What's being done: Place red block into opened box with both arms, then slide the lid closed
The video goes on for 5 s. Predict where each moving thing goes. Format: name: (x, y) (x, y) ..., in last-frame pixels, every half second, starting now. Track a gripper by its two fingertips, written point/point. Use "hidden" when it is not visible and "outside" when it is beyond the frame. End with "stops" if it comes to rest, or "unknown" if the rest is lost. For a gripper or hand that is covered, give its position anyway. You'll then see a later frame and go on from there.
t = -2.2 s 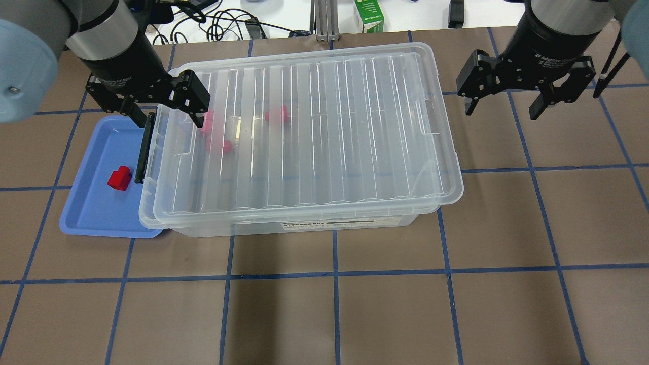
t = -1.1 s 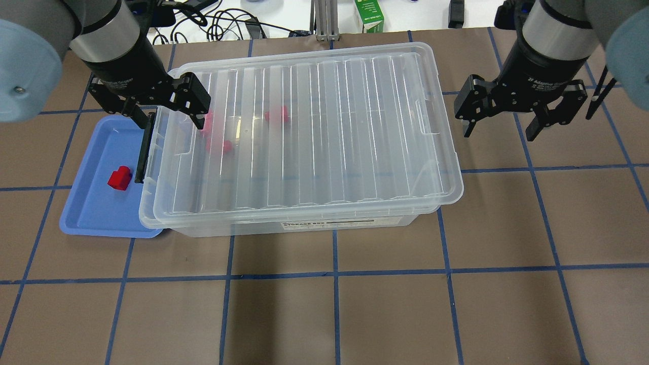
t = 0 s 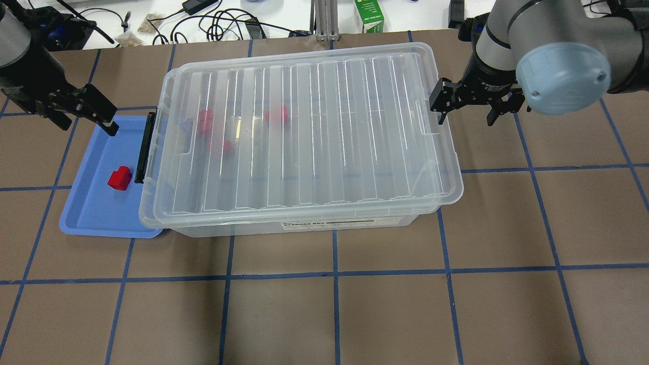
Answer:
red block: (120, 178) (120, 178) (120, 178) (120, 178) (120, 178) (120, 178) (115, 174) (109, 169) (111, 157) (119, 138) (136, 131)
clear plastic lid: (301, 133) (302, 133) (307, 132) (321, 131) (338, 130) (351, 129) (368, 128) (387, 128) (396, 128) stops
robot's left gripper: (69, 129)/(110, 135) (62, 149)/(98, 157) (76, 157)/(108, 164) (84, 168)/(114, 174) (95, 177)/(124, 182) (105, 179)/(129, 184) (114, 179)/(125, 181) (110, 174)/(121, 176) (94, 162)/(105, 164) (89, 139)/(102, 141) (140, 127)/(154, 128)
robot's right gripper: (438, 118)/(481, 119) (435, 120)/(477, 121) (438, 120)/(479, 121) (448, 120)/(491, 119) (471, 118)/(514, 117) (489, 116)/(532, 114) (507, 116)/(551, 112) (524, 117)/(568, 112) (530, 115)/(574, 110) (535, 103)/(583, 99) (548, 100)/(600, 96)

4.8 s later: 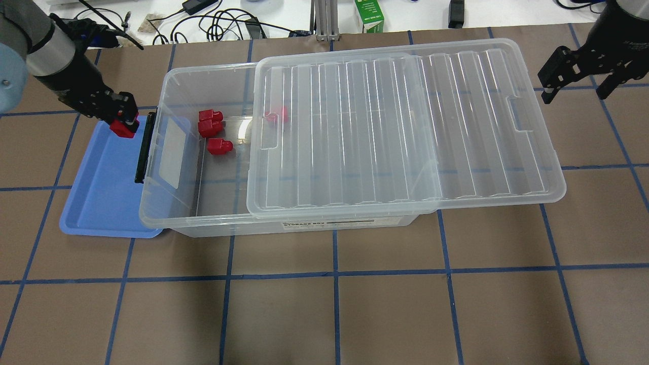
red block: (125, 126) (160, 142) (196, 159) (216, 176) (219, 183) (221, 188) stops
robot's left gripper: (120, 127)/(134, 129) (179, 132)/(194, 133) (206, 158)/(220, 158) (212, 178)/(226, 178) (217, 187)/(230, 187) (217, 190)/(230, 190) (204, 182)/(234, 182) (189, 160)/(225, 159) (163, 125)/(208, 124) (145, 105)/(195, 106) (147, 101)/(197, 100)
robot's right gripper: (546, 99)/(596, 95) (549, 101)/(602, 97) (548, 104)/(599, 99) (546, 106)/(596, 102) (549, 105)/(601, 101) (552, 108)/(604, 103) (553, 110)/(605, 106) (552, 109)/(602, 104) (547, 112)/(596, 108) (551, 119)/(596, 115) (553, 123)/(597, 120)

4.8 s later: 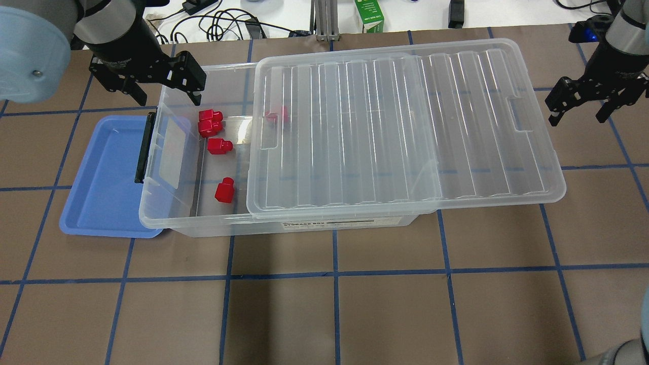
clear plastic lid: (396, 128) (396, 128) (395, 128) (390, 128) (379, 129) (367, 129) (355, 129) (339, 130) (327, 131) (315, 132) (305, 133)
robot's right gripper: (554, 122)/(598, 119) (550, 126)/(593, 123) (545, 126)/(587, 124) (538, 126)/(581, 124) (525, 125)/(567, 123) (513, 125)/(555, 123) (497, 125)/(540, 124) (484, 125)/(527, 125) (467, 127)/(510, 126) (455, 128)/(498, 128) (455, 118)/(499, 118)

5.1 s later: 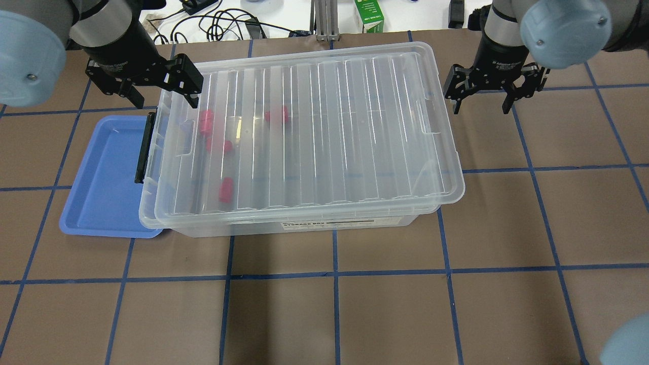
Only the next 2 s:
robot's right gripper: (458, 111)/(503, 111) (470, 107)/(524, 110) (475, 123)/(535, 128) (467, 129)/(527, 134) (467, 121)/(526, 126)

